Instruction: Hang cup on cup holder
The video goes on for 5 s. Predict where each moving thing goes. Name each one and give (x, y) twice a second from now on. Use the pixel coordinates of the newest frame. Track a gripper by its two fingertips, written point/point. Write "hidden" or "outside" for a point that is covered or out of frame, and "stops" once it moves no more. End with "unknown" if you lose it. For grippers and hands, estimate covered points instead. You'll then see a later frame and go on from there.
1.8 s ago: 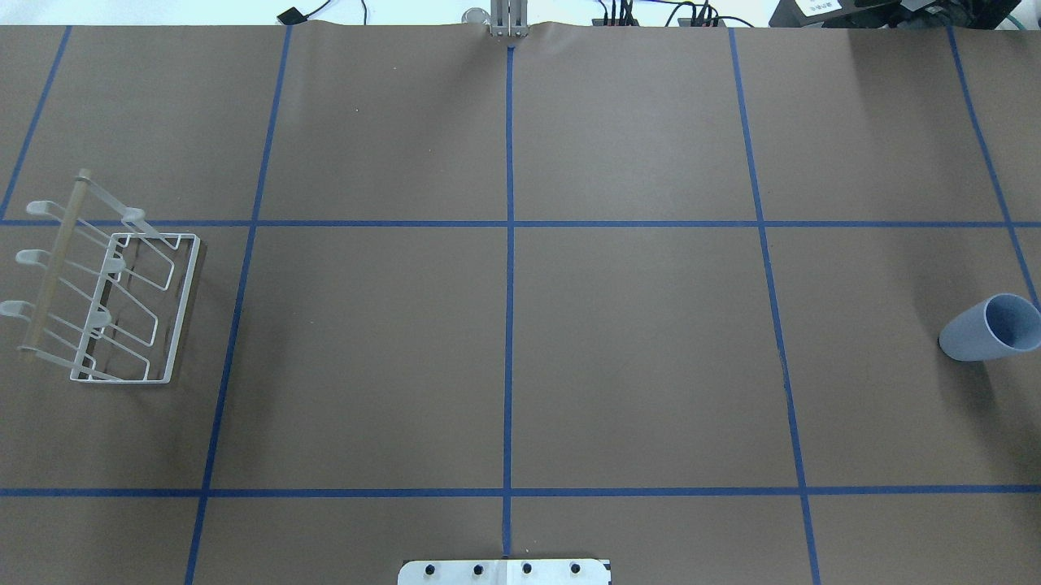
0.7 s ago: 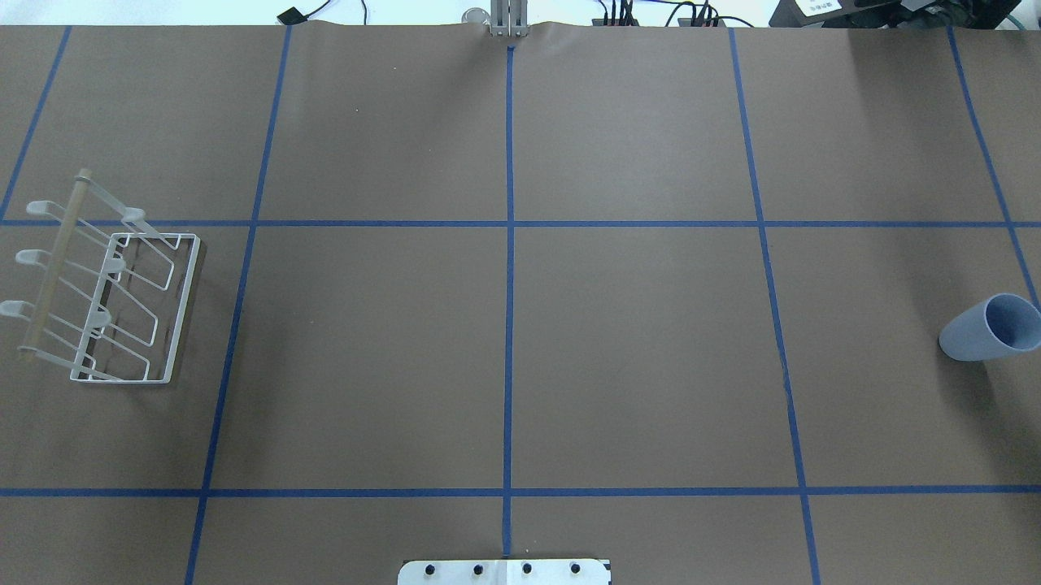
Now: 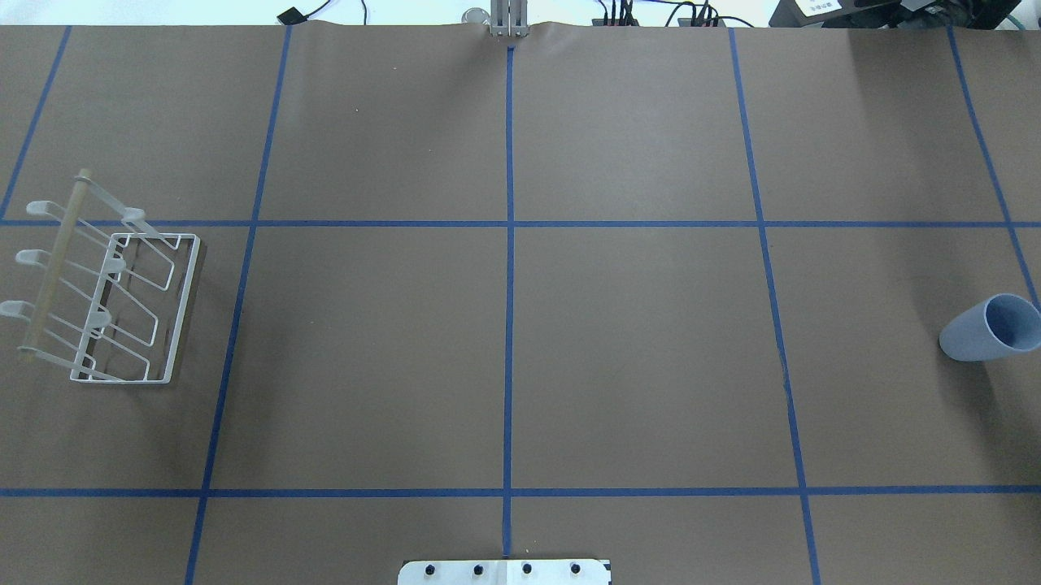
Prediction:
light blue cup: (991, 328) (991, 328) (991, 328) (991, 328) (991, 328) (991, 328) (990, 327) (985, 321) (981, 315) (931, 242) (886, 151)
robot's left gripper: outside outside outside outside outside outside outside outside outside outside outside/(33, 61)
robot's right gripper: outside outside outside (1030, 307)/outside (1013, 320)/outside (1002, 321)/outside (1000, 320)/(1038, 310) (1013, 323)/(1018, 321) (1005, 314)/(1006, 313) (956, 246)/(958, 245) (912, 156)/(914, 156)

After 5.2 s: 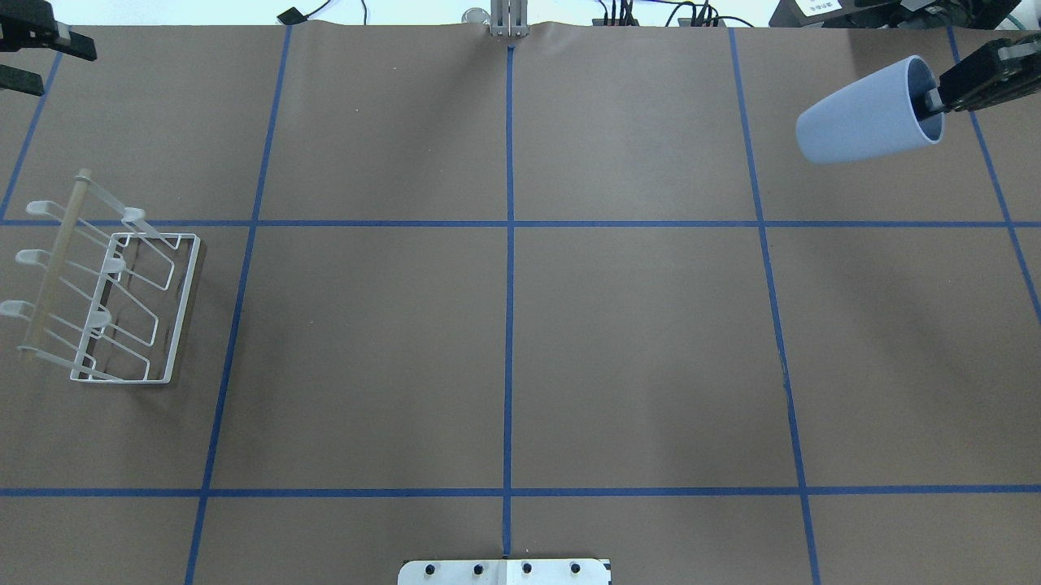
light blue cup: (870, 112) (817, 117) (764, 122) (716, 133) (693, 168) (687, 193) (684, 197) (682, 202) stops
robot's left gripper: (42, 85)/(90, 54) (185, 105)/(227, 63) (358, 155)/(394, 100) (466, 176)/(484, 93) (547, 191)/(546, 89) (562, 193)/(557, 85) (572, 213)/(569, 106) (589, 224)/(585, 113) (604, 226)/(600, 112) (612, 236)/(609, 124) (615, 237)/(611, 124)
robot's right gripper: (901, 122)/(902, 122) (850, 89)/(851, 90) (791, 118)/(792, 120) (741, 154)/(741, 156) (707, 197)/(707, 199) (703, 214)/(702, 217) (697, 217)/(696, 220) (694, 221)/(694, 223) stops

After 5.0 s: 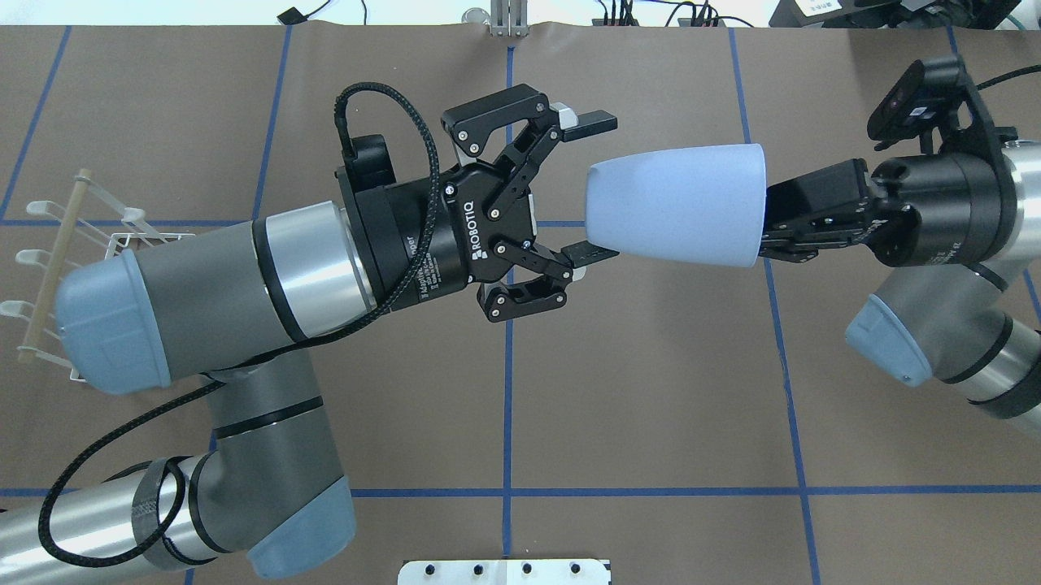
light blue cup: (677, 205) (681, 200) (697, 201) (688, 197) (627, 159) (531, 129) (412, 106) (291, 99) (195, 140) (138, 171) (128, 172)
robot's left gripper: (614, 237)/(611, 124) (624, 231)/(622, 140) (636, 242)/(633, 157) (628, 237)/(624, 152) (578, 180)/(585, 101) (481, 136)/(512, 80) (360, 83)/(406, 53) (244, 63)/(301, 54) (150, 91)/(211, 102) (99, 128)/(157, 143) (85, 133)/(140, 146)
robot's right gripper: (689, 225)/(688, 227) (689, 223)/(688, 225) (699, 214)/(690, 232) (771, 218)/(740, 255) (853, 156)/(829, 192) (934, 62)/(946, 75) outside outside outside (1032, 118)/outside (1022, 125)/outside

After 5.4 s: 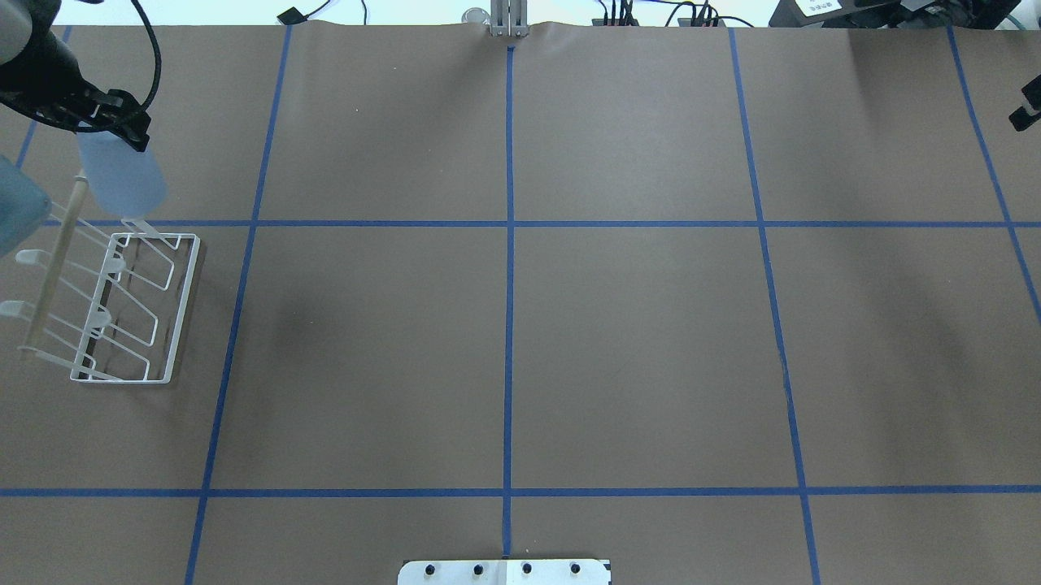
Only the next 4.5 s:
light blue cup: (120, 172) (128, 180) (135, 188) (145, 202) (156, 218) stops
robot's left gripper: (90, 131)/(142, 144) (96, 134)/(147, 147) (103, 144)/(152, 157) (119, 160)/(165, 171) (106, 150)/(169, 164) (40, 100)/(109, 118) outside outside outside outside
robot's right gripper: (1019, 125)/outside (1018, 128)/outside (1018, 129)/outside (1019, 129)/outside (1019, 129)/outside (1024, 132)/outside outside outside outside outside

